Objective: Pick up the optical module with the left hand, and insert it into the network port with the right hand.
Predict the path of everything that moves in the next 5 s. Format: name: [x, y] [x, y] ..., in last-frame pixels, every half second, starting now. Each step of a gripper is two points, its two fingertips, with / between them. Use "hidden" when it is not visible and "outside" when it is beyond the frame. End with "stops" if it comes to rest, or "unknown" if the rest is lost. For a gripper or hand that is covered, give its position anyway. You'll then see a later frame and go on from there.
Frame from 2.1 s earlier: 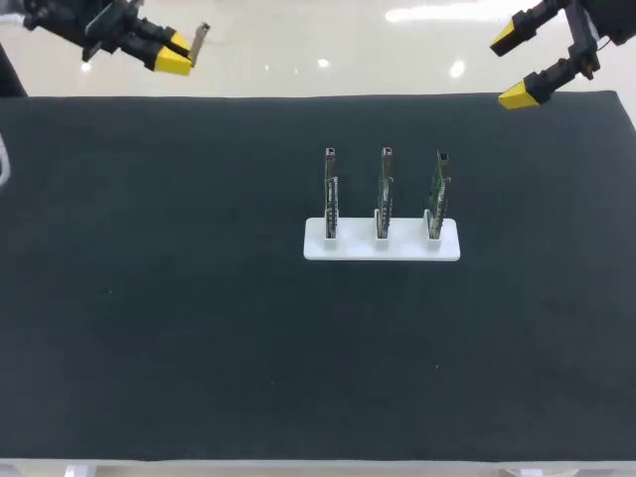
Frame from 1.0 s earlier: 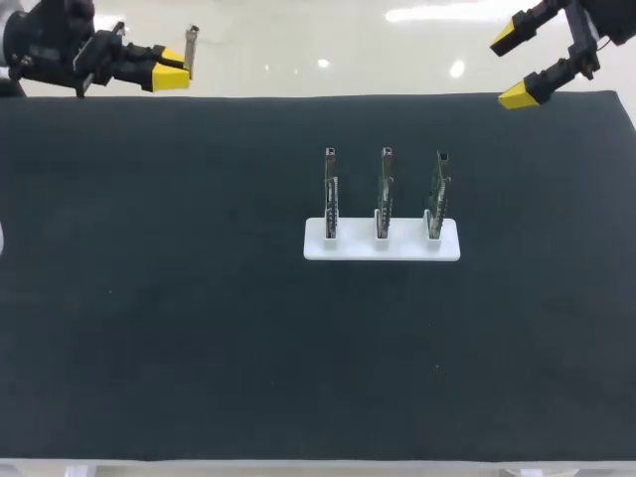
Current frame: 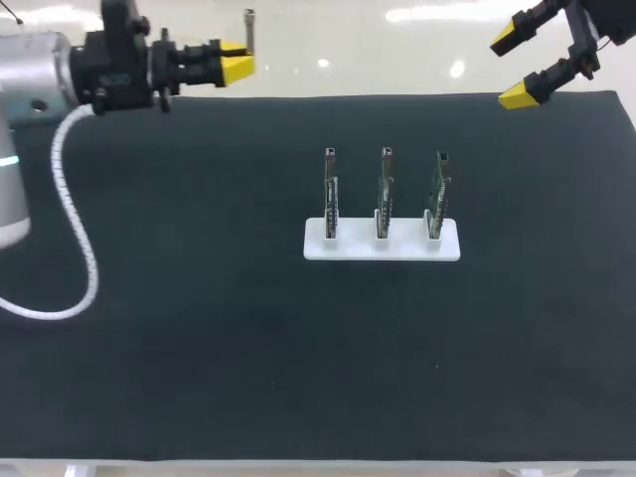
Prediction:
small metal optical module: [249, 36] [273, 46] [279, 49] stops
robot's left gripper: [251, 50]/[254, 68] [275, 61]/[275, 79] [280, 63]/[279, 81] stops
robot's right gripper: [503, 102]/[496, 53] [503, 102]/[496, 53] [503, 102]/[496, 53] [503, 102]/[496, 53] [456, 102]/[455, 57] [375, 90]/[377, 48] [318, 81]/[322, 39] [292, 69]/[297, 27] [285, 57]/[289, 23] [280, 51]/[283, 28] [271, 50]/[274, 29]

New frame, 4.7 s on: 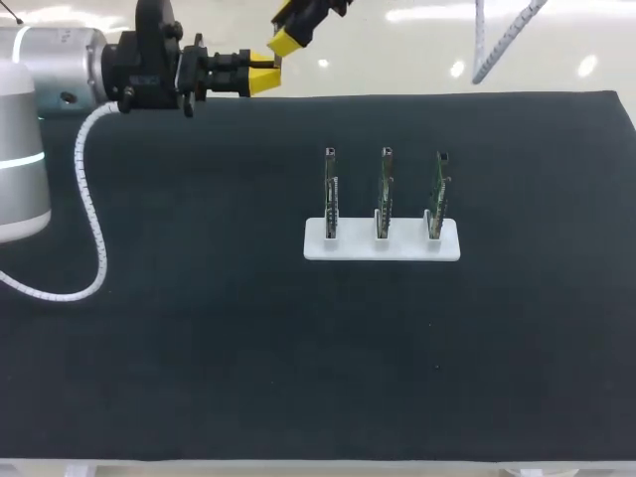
small metal optical module: [279, 49] [279, 49] [279, 49] [278, 49] [278, 49] [280, 50] [281, 51] [289, 53] [307, 58] [345, 76] [396, 103]
robot's left gripper: [280, 63]/[279, 81] [280, 63]/[279, 81] [280, 64]/[279, 81] [280, 63]/[279, 81] [280, 52]/[279, 93] [264, 64]/[264, 105] [204, 84]/[193, 126] [185, 78]/[170, 118] stops
robot's right gripper: [276, 51]/[279, 29] [268, 50]/[271, 30] [271, 41]/[272, 34] [270, 39]/[271, 32] [270, 39]/[271, 32] [271, 39]/[272, 32] [273, 40]/[274, 33] [275, 39]/[275, 33] [284, 43]/[285, 36] [355, 64]/[354, 58] [411, 99]/[410, 92]

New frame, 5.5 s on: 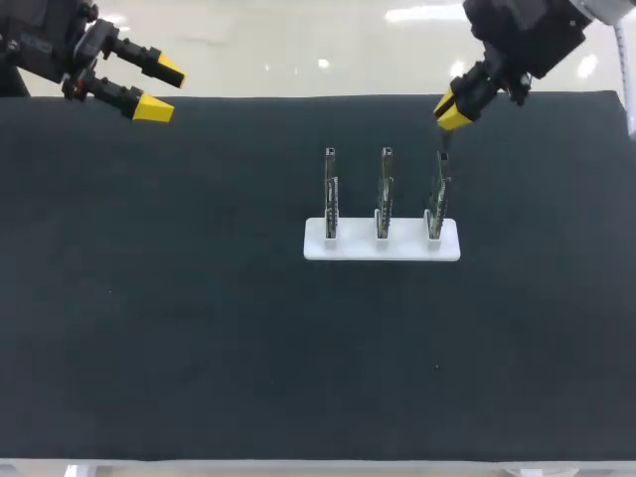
small metal optical module: [447, 130] [449, 135] [450, 139] [448, 138] [446, 139] [446, 143] [446, 147] [446, 148] [444, 156] [441, 166] [441, 166]
robot's right gripper: [443, 124]/[441, 117] [447, 134]/[445, 127] [447, 130]/[446, 124] [446, 130]/[445, 124] [442, 131]/[441, 124] [441, 134]/[440, 126] [443, 131]/[440, 104] [443, 118]/[443, 117] [444, 131]/[444, 131] [442, 147]/[442, 146] [441, 151]/[441, 150]

